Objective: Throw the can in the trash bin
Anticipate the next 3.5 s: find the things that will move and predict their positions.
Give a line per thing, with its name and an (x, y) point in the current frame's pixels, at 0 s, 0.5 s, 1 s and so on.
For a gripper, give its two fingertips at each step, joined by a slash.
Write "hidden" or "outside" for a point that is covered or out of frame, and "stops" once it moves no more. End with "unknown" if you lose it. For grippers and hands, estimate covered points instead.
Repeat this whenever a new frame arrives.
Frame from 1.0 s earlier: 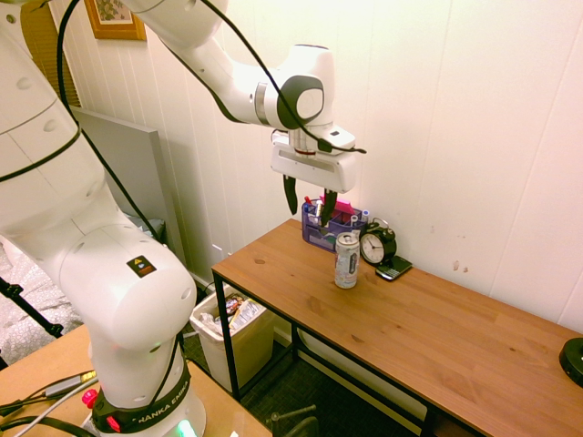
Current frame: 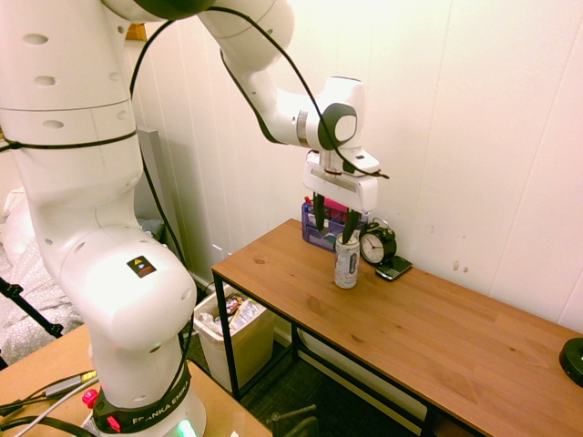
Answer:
silver drink can: (347, 260) (348, 261) (348, 261) (338, 254) (282, 220) (229, 189) (226, 209) (224, 220)
gripper: (347, 242)/(324, 230) (360, 255)/(338, 242) (361, 253)/(340, 241) (359, 251)/(345, 242) (291, 170)/(276, 166) (237, 173)/(223, 171) (230, 205)/(218, 202) (232, 204)/(220, 201)

